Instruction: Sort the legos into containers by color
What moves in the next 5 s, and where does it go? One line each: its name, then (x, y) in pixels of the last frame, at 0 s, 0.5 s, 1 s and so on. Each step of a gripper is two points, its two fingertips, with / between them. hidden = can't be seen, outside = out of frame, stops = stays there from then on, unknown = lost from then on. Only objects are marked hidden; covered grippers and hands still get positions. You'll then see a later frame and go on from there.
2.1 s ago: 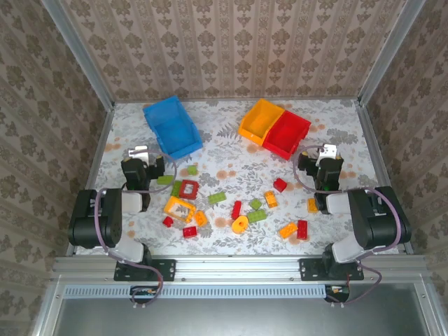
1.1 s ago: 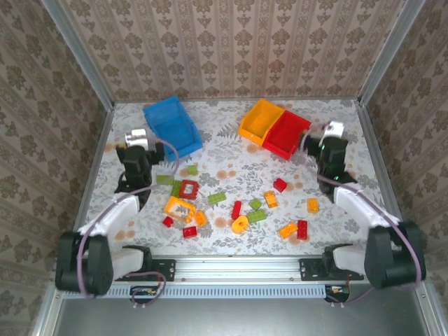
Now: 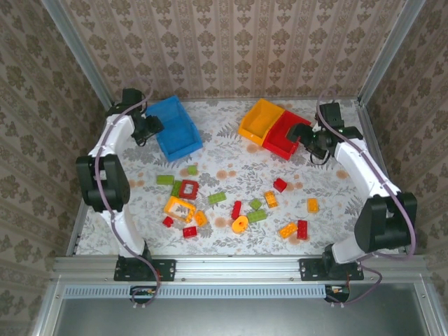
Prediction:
blue bin: (173, 128) (175, 128) (191, 135) (206, 141) (211, 136) stops
yellow bin: (260, 121) (260, 121) (258, 133) (255, 144) (248, 146) stops
red bin: (286, 134) (286, 134) (286, 141) (286, 148) (280, 147) stops
orange window frame lego: (180, 209) (180, 209) (180, 209) (180, 209) (180, 209) (180, 209) (180, 209) (180, 209) (180, 209) (181, 203) (188, 175)
small green square brick: (192, 169) (192, 169) (194, 174) (196, 179) (196, 180) (196, 180) (196, 180) (196, 180) (196, 180) (196, 176) (196, 174)
robot's left gripper: (147, 138)/(159, 131) (158, 138)/(163, 136) (172, 139)/(175, 139) (189, 148)/(192, 148) (193, 140)/(195, 140) (188, 141)/(197, 141) (170, 143)/(182, 142) (158, 201)/(170, 199) (164, 204)/(172, 204) (169, 202)/(170, 202) (171, 163)/(172, 163)
robot's right gripper: (291, 137)/(309, 148) (290, 135)/(305, 143) (298, 143)/(303, 145) (300, 153)/(304, 154) (291, 149)/(294, 149) (286, 143)/(296, 143) (276, 129)/(289, 129) (220, 199)/(231, 190) (220, 198)/(229, 190) (220, 198)/(229, 190) (228, 173)/(239, 167)

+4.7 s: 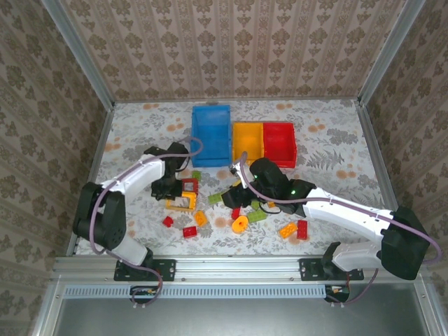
orange window frame lego: (181, 200) (193, 159) (212, 143) (214, 126) (215, 124) (215, 127) (212, 133) stops
red window frame lego: (189, 187) (189, 187) (189, 187) (189, 187) (189, 187) (189, 187) (189, 187) (189, 187) (189, 187) (191, 185) (225, 162)
robot's left gripper: (167, 199)/(168, 199) (180, 148)/(181, 148) (202, 140)/(203, 140) (201, 128)/(202, 128) (201, 125)/(202, 125) (203, 125)/(207, 125) (199, 124)/(204, 123) (151, 177)/(162, 173) (148, 205)/(160, 200) (149, 208)/(160, 204) (163, 198)/(173, 194)
robot's right gripper: (221, 196)/(231, 188) (234, 162)/(246, 158) (242, 154)/(254, 152) (243, 155)/(256, 153) (240, 154)/(254, 152) (230, 153)/(244, 149) (222, 165)/(235, 159) (199, 177)/(209, 175) (192, 188)/(201, 188) (193, 186)/(197, 186) (221, 168)/(224, 168)

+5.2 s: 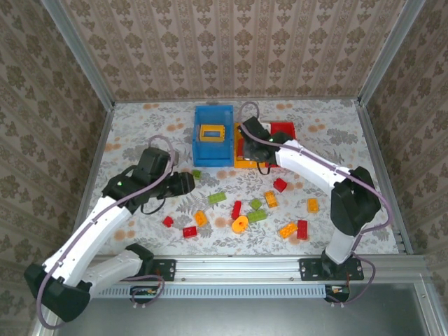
red window frame lego: (246, 148) (247, 139) (250, 144) stops
robot's left gripper: (181, 184)/(192, 182) (193, 175)/(203, 174) (191, 174)/(202, 173) (194, 178)/(205, 177) (206, 198)/(217, 200) (203, 194)/(214, 196) (200, 195)/(212, 196) (202, 192)/(213, 193) (218, 171)/(230, 173) (210, 180)/(223, 182) (185, 213)/(202, 209)
robot's right gripper: (252, 152)/(255, 152) (251, 141)/(255, 141) (246, 139)/(255, 139) (257, 145)/(270, 145) (259, 217)/(276, 212) (246, 204)/(261, 199) (250, 207)/(262, 201) (255, 198)/(262, 195) (273, 153)/(280, 154) (270, 152)/(284, 152) (231, 190)/(245, 184)

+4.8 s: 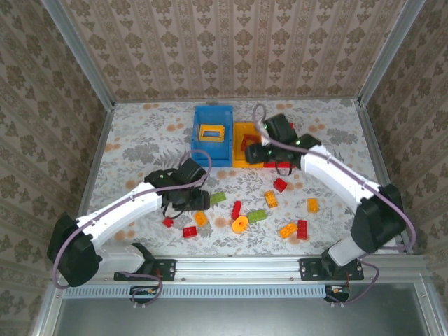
orange curved brick: (200, 218) (199, 219) (201, 204) (208, 167) (212, 152) stops
robot's left gripper: (189, 204)/(204, 204) (190, 220)/(205, 214) (195, 219)/(204, 217) (204, 167)/(213, 165) (207, 146)/(215, 146) (204, 147)/(216, 146) (177, 159)/(191, 156) (138, 194)/(153, 186) (125, 205)/(141, 196) stops
robot's right gripper: (248, 156)/(264, 153) (228, 204)/(241, 197) (226, 203)/(239, 197) (232, 176)/(246, 170) (241, 162)/(256, 159) (246, 171)/(261, 168) (225, 201)/(240, 189) (174, 192)/(187, 179) (163, 188)/(177, 178) (166, 195)/(184, 187) (172, 191)/(181, 188)

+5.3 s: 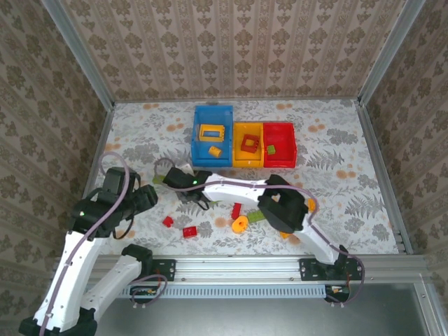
long red brick: (237, 209) (237, 209) (237, 209) (237, 209) (237, 209) (237, 206) (246, 169) (243, 154) (246, 152) stops
robot's left gripper: (135, 201)/(151, 194) (191, 184)/(205, 182) (229, 169)/(243, 171) (230, 184)/(244, 188) (230, 203)/(244, 207) (235, 205)/(239, 206) (247, 154)/(251, 155) (242, 148)/(247, 149) (239, 146)/(251, 149) (208, 157)/(222, 158) (162, 187)/(176, 184)
robot's right gripper: (187, 192)/(194, 188) (249, 153)/(257, 152) (277, 148)/(286, 149) (273, 144)/(288, 146) (263, 170)/(279, 169) (269, 176)/(284, 176) (280, 167)/(295, 169) (281, 167)/(295, 169) (278, 170)/(293, 172) (267, 181)/(282, 179) (224, 213)/(238, 197)

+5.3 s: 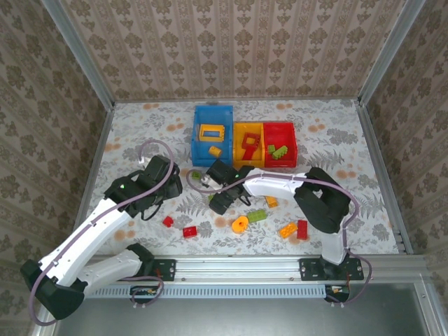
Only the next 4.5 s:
long green brick: (217, 198) hidden hidden hidden (277, 141) (272, 141) stops
robot's left gripper: (160, 187)/(175, 183) (162, 188)/(176, 184) (176, 188)/(189, 184) (217, 167)/(230, 167) (225, 168)/(239, 170) (230, 188)/(244, 195) (239, 217)/(251, 230) (238, 215)/(249, 229) (234, 221)/(244, 234) (237, 222)/(242, 228)
robot's right gripper: (217, 206)/(229, 189) (214, 199)/(223, 188) (231, 194)/(236, 190) (275, 148)/(281, 148) (272, 137)/(283, 140) (272, 139)/(286, 140) (274, 178)/(291, 181) (278, 188)/(294, 194) (275, 201)/(291, 207) (280, 218)/(293, 225)

